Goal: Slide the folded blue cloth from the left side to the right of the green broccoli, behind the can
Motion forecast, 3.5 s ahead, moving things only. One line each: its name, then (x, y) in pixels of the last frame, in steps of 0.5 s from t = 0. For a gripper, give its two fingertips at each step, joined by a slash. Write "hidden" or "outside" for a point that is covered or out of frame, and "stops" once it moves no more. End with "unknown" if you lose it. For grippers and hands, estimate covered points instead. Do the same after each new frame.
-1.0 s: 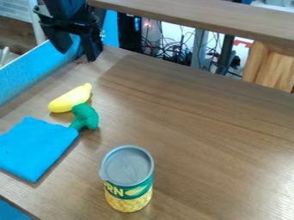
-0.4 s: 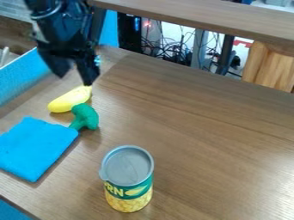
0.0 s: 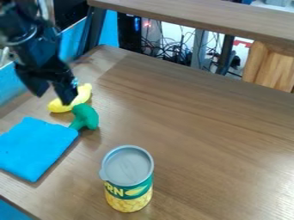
folded blue cloth: (30, 147) (30, 147) (30, 147) (66, 149) (111, 155) (137, 142) (157, 125) (157, 125)
green broccoli: (85, 117) (85, 117) (85, 117) (101, 113) hidden (107, 110) stops
corn can: (127, 179) (127, 179) (127, 179) (127, 179) (138, 185) (143, 188) stops
black robot gripper: (40, 97)/(67, 105) (26, 127)/(49, 138) (21, 144)/(43, 158) (57, 145)/(79, 160) (102, 149)/(123, 164) (129, 138)/(150, 154) (153, 112)/(173, 126) (176, 96)/(197, 109)

